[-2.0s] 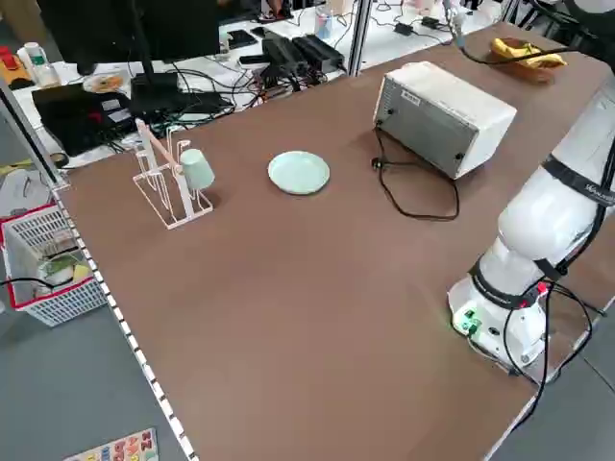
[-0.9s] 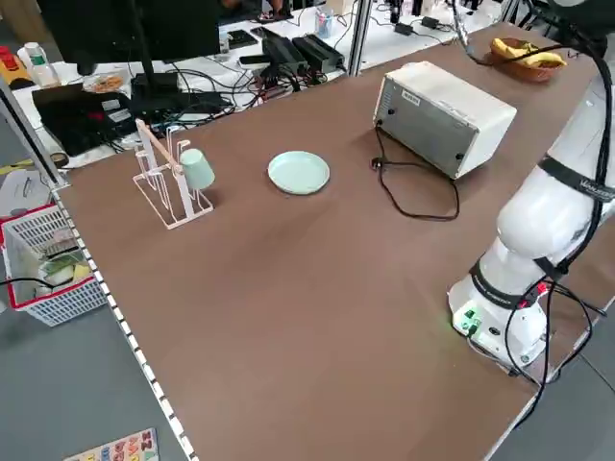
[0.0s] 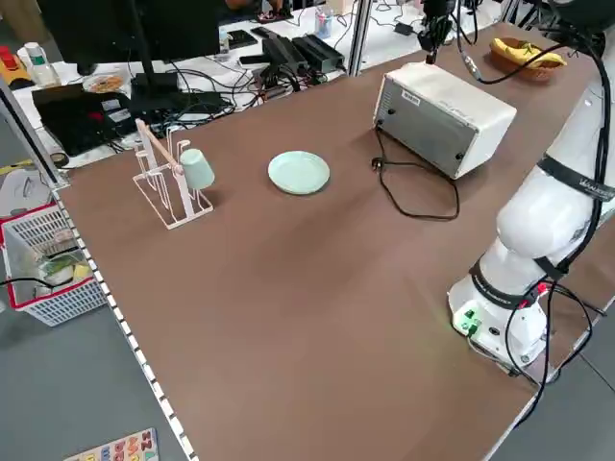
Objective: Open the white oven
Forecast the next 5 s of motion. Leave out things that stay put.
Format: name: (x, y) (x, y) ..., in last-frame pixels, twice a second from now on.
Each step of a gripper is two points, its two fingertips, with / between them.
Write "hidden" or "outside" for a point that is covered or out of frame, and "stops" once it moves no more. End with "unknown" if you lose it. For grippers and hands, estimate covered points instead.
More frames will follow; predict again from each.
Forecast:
left gripper: (429, 63)/(432, 62) (432, 67)/(436, 66) (433, 76)/(437, 75) (434, 85)/(438, 84) (435, 92)/(439, 91) stops
right gripper: outside outside outside outside outside outside (501, 76)/(504, 76) (496, 80)/(499, 80) (489, 86)/(493, 86) (483, 91)/(487, 92) (481, 92)/(485, 93)

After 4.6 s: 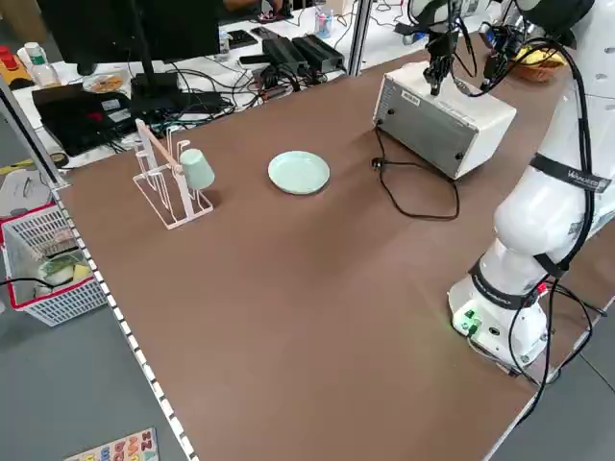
left gripper: (432, 95)/(436, 94) (432, 95)/(436, 94) (432, 95)/(436, 94) (432, 95)/(436, 94) (432, 95)/(436, 94) (432, 95)/(436, 94) (432, 95)/(436, 94) (431, 94)/(435, 93) (429, 92)/(432, 91) (405, 71)/(416, 68) (381, 50)/(400, 44)
right gripper: (481, 92)/(485, 93) (481, 92)/(485, 93) (480, 92)/(484, 93) (480, 92)/(484, 93) (483, 93)/(487, 94) (485, 93)/(489, 94) (483, 94)/(487, 95) (485, 89)/(489, 90) (492, 76)/(496, 76) outside outside

